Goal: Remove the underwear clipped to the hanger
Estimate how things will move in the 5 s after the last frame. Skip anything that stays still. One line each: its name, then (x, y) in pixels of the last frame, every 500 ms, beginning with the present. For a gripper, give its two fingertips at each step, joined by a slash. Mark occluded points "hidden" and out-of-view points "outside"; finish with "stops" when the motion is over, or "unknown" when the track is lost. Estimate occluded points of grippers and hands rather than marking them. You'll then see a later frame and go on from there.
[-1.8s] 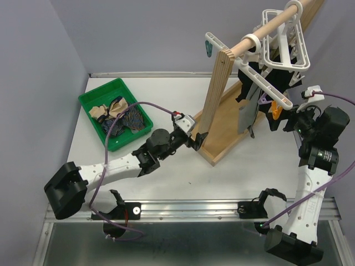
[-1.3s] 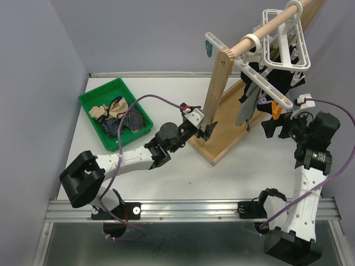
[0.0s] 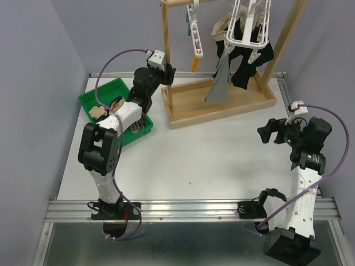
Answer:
grey underwear: (220, 81) (217, 82) (215, 78) (212, 78) (216, 77) (212, 81) (217, 78) (212, 81) (214, 78) stops
beige underwear: (233, 29) (235, 31) (241, 30) stops
robot's left gripper: (164, 65)/(175, 68) (148, 54)/(166, 58) (189, 91)/(204, 104) (216, 92)/(234, 101) (212, 89)/(232, 95) (185, 110)/(203, 118) (161, 118)/(180, 122) (148, 117)/(167, 120) stops
robot's right gripper: (257, 128)/(276, 124) (255, 129)/(273, 124) (252, 131)/(268, 124) (249, 131)/(265, 124) (246, 132)/(261, 123) (244, 118)/(257, 99) (205, 107)/(213, 84) (207, 76)/(226, 60) (206, 66)/(227, 53) (204, 59)/(224, 48) (205, 49)/(225, 40)

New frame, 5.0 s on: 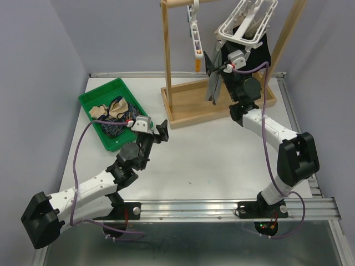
grey underwear: (214, 78) (212, 80) (205, 110) stops
beige underwear: (241, 30) (241, 30) (247, 32) stops
robot's left gripper: (147, 116)/(166, 119) (148, 116)/(167, 119) (148, 116)/(167, 119) (153, 118)/(171, 121) (164, 121)/(181, 126) (167, 124)/(184, 127) (173, 122)/(189, 125) (177, 123)/(193, 125) (183, 120)/(197, 119) (193, 114)/(207, 109) (197, 110)/(211, 104)
robot's right gripper: (205, 50)/(225, 41) (209, 42)/(225, 36) (213, 41)/(217, 39) (204, 50)/(225, 40) (205, 77)/(225, 63) (223, 113)/(239, 100) (238, 134)/(254, 123) (229, 143)/(243, 134) (230, 142)/(245, 131) stops

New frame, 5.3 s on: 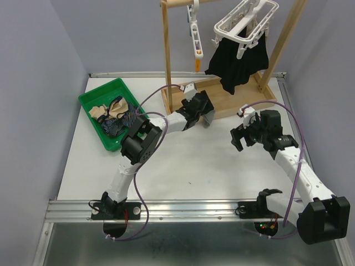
grey underwear: (205, 111) (204, 110) (190, 107) (174, 114) (128, 118) (122, 123) (123, 125) (122, 127) stops
robot's left gripper: (198, 109)/(210, 104) (201, 106)/(201, 106) (197, 99)/(197, 99) (161, 94)/(161, 94) (114, 95)/(114, 95) (114, 112)/(114, 112) (108, 114)/(120, 103) (104, 103)/(119, 94) (107, 103)/(126, 99) (108, 107)/(127, 106) (105, 107)/(125, 106)
robot's right gripper: (231, 142)/(245, 131) (231, 142)/(245, 131) (231, 142)/(245, 131) (231, 142)/(245, 131) (231, 142)/(245, 131) (231, 144)/(245, 132) (231, 144)/(245, 132) (232, 144)/(245, 132) (232, 147)/(245, 135) (238, 135)/(252, 120) (238, 109)/(255, 97)

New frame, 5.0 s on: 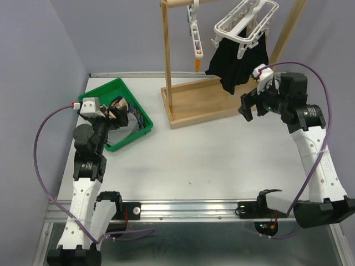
beige underwear: (248, 32) (248, 32) (248, 32) (248, 32) (248, 32) (248, 32) (251, 33) (251, 32) (249, 32) (247, 32) (255, 35)
robot's right gripper: (238, 109)/(255, 97) (261, 74)/(280, 72) (265, 67)/(278, 67) (261, 55)/(277, 53) (240, 52)/(259, 52) (245, 46)/(264, 50) (246, 38)/(264, 43) (248, 36)/(260, 41) (251, 37)/(257, 39) (253, 38)/(257, 39) (249, 41)/(267, 43)

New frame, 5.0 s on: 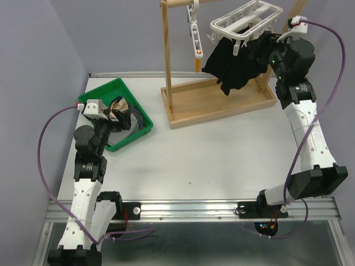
beige underwear: (255, 35) (257, 37) (258, 37) (257, 37) (258, 38) (260, 39) (262, 41) (262, 41) (261, 40) (257, 38) (257, 37)
robot's left gripper: (110, 109)/(129, 109) (126, 108)/(143, 115) (184, 109)/(198, 125) (233, 78)/(249, 97) (243, 50)/(260, 68) (241, 36)/(259, 51) (236, 34)/(253, 47) (233, 33)/(250, 43) (239, 36)/(242, 38) (234, 44)/(249, 56) (222, 56)/(239, 75)
robot's right gripper: (249, 41)/(267, 43) (249, 63)/(270, 58) (251, 97)/(265, 88) (242, 125)/(252, 115) (237, 127)/(247, 116) (236, 127)/(246, 116) (236, 127)/(246, 116) (235, 128)/(246, 116) (235, 128)/(246, 116) (235, 128)/(246, 115) (237, 127)/(248, 114)

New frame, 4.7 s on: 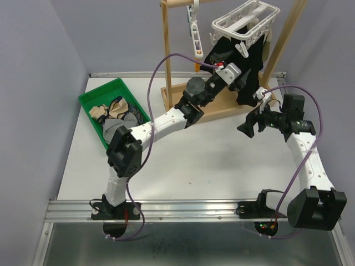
robot's left gripper: (232, 52)/(249, 68) (214, 71)/(230, 90) (188, 100)/(203, 120) (139, 104)/(160, 114) (115, 111)/(137, 113) (116, 112)/(137, 114) (116, 112)/(137, 114) (114, 112)/(135, 113) (116, 111)/(137, 114) (130, 112)/(149, 120) (174, 111)/(188, 125)
robot's right gripper: (236, 127)/(247, 115) (237, 129)/(248, 116) (238, 130)/(250, 117) (240, 122)/(253, 111) (244, 113)/(260, 105) (258, 103)/(273, 100) (260, 74)/(273, 69) (259, 57)/(271, 52) (252, 59)/(265, 55) (250, 66)/(250, 66) (239, 73)/(239, 73)

